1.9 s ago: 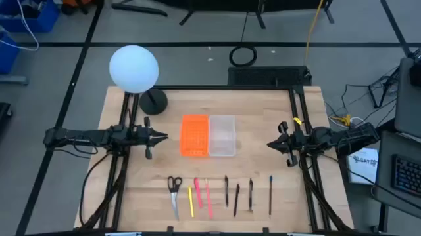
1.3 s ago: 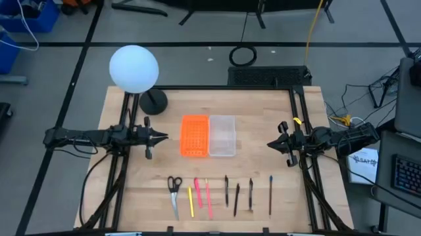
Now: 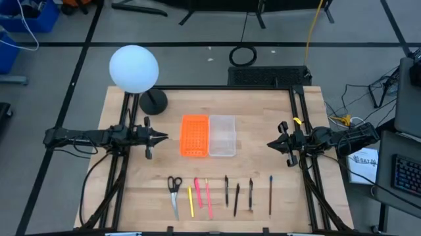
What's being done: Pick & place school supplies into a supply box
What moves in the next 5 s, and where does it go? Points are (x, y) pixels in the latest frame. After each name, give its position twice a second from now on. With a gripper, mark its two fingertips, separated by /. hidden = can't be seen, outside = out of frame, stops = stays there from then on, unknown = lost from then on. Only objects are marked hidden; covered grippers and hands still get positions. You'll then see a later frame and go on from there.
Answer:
robot's left gripper: (168, 135)/(169, 137) (168, 135)/(169, 137) (168, 135)/(169, 137) (168, 135)/(169, 137) (168, 134)/(168, 136) (167, 134)/(167, 135) (165, 165)/(166, 165) (173, 183)/(173, 183) (170, 184)/(177, 185) (173, 180)/(182, 179) (171, 180)/(180, 179)

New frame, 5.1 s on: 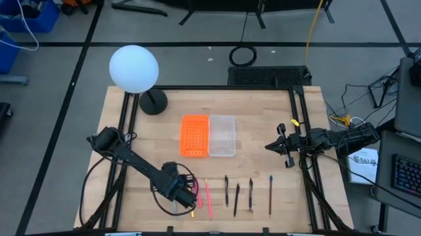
black-handled scissors: (174, 196) (174, 196) (173, 196) (171, 197) (173, 194) (183, 179) (205, 147) (218, 130) (220, 129) (219, 132) (218, 134)
robot's left gripper: (170, 181)/(179, 180) (169, 181)/(178, 181) (170, 183)/(179, 182) (171, 183)/(179, 183) (173, 182)/(175, 182) (183, 167)/(186, 168) (215, 128)/(218, 129) (224, 115)/(226, 116) (224, 121)/(226, 121) stops

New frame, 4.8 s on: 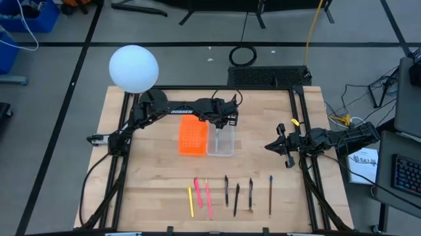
robot's left gripper: (221, 119)/(224, 119) (220, 124)/(223, 124) (219, 127)/(222, 127) (220, 125)/(227, 128) (232, 147)/(232, 148) (227, 170)/(227, 171) (226, 163)/(226, 163) (232, 158)/(232, 158) (239, 164)/(239, 164) (215, 155)/(215, 155) (184, 141)/(184, 141)

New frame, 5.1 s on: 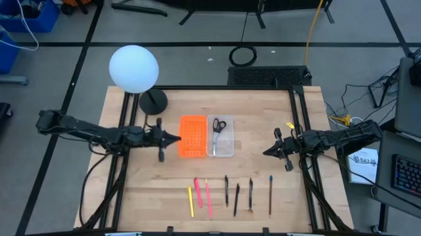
robot's left gripper: (181, 138)/(181, 138) (175, 124)/(175, 125) (172, 118)/(172, 118) (172, 118)/(173, 119) (173, 119)/(173, 119) (173, 120)/(174, 121) stops
robot's right gripper: (263, 154)/(263, 154) (265, 141)/(265, 141) (259, 124)/(259, 124) (269, 159)/(269, 159) (272, 167)/(277, 165) (269, 177)/(277, 175) (269, 177)/(277, 176) (269, 177)/(276, 177) (270, 177)/(276, 176) (268, 179)/(275, 179) (268, 183)/(275, 183)

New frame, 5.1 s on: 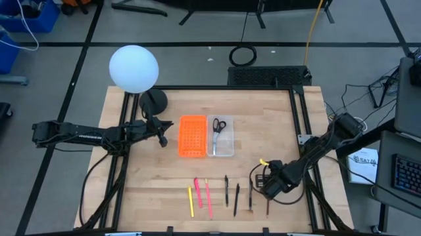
brown pencil with blue eraser: (268, 196) (268, 196) (269, 196) (273, 199) (269, 197) (246, 158) (232, 132) (218, 130) (218, 129) (218, 132) (218, 134)
robot's right gripper: (269, 183)/(275, 183) (268, 178)/(274, 178) (271, 176)/(274, 176) (269, 183)/(270, 183) (264, 181)/(264, 180) (237, 142)/(237, 141) (223, 113)/(224, 113) (212, 111)/(213, 111) (216, 112)/(217, 112) (215, 113)/(216, 113) (215, 120)/(215, 120)

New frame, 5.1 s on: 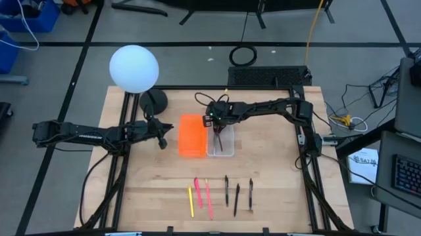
robot's left gripper: (173, 125)/(174, 126) (173, 125)/(174, 126) (173, 125)/(174, 127) (172, 126)/(173, 128) (172, 126)/(173, 128) (171, 129)/(171, 130) (170, 130)/(171, 131) (173, 132)/(173, 132) (159, 158)/(160, 158) (168, 191)/(168, 191) (188, 203)/(192, 204)
robot's right gripper: (214, 121)/(215, 121) (211, 119)/(215, 119) (213, 111)/(218, 109) (231, 120)/(231, 119) (252, 126)/(252, 126) (254, 135)/(254, 135) (256, 139)/(256, 139) (256, 141)/(256, 141) (260, 150)/(260, 150) (265, 152)/(265, 152) (265, 152)/(265, 152)

